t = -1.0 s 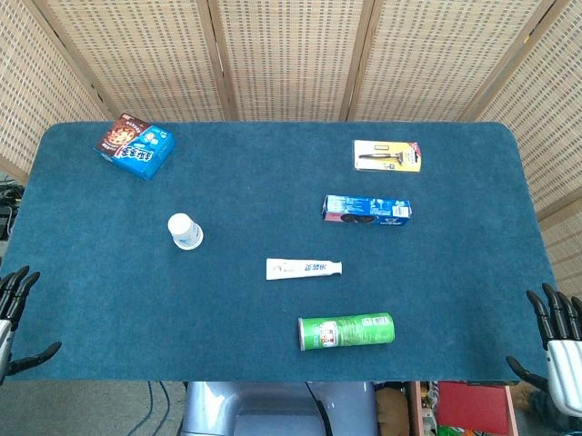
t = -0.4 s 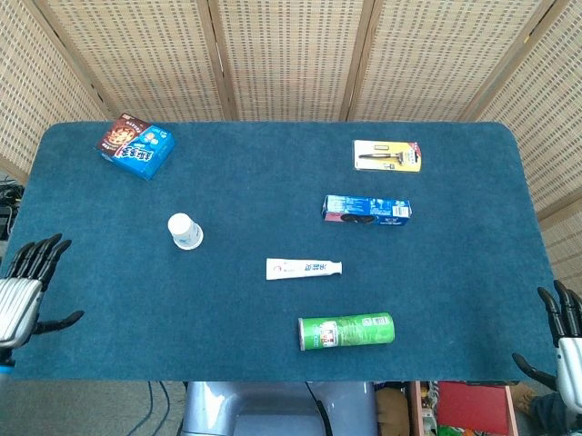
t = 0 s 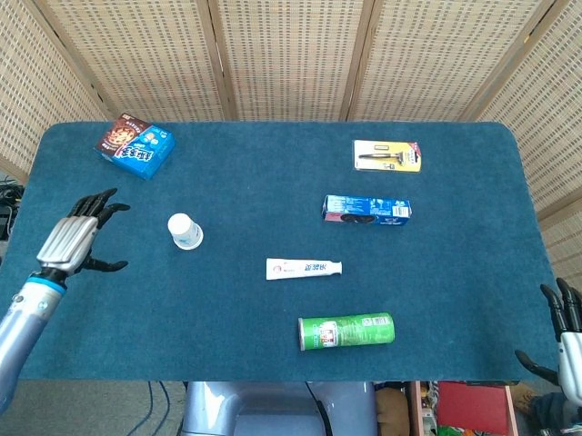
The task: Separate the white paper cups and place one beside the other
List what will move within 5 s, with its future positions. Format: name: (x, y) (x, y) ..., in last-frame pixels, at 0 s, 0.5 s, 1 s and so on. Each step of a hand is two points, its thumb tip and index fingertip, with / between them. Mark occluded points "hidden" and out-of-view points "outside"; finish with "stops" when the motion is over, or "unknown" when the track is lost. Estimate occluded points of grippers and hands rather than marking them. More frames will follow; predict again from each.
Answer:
white paper cup: (185, 231) (185, 231) (185, 231) (185, 231) (185, 231) (185, 230) (185, 228) (177, 217) (160, 212) (138, 219) (149, 227)
left robot hand: (127, 263)/(130, 207) (155, 246)/(157, 203) (170, 244)/(172, 206) (175, 243)/(177, 208) (177, 241)/(178, 209) (177, 236)/(179, 211) (177, 234)/(179, 210) (169, 224)/(170, 199) (150, 218)/(150, 193) (129, 225)/(127, 201) (139, 232)/(137, 207)

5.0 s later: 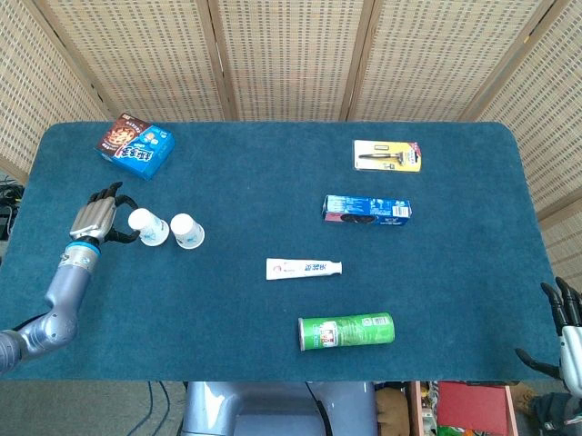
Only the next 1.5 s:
left robot hand: (139, 232)/(137, 209) (137, 233)/(128, 185) (100, 249)/(80, 185) (58, 318)/(30, 251)

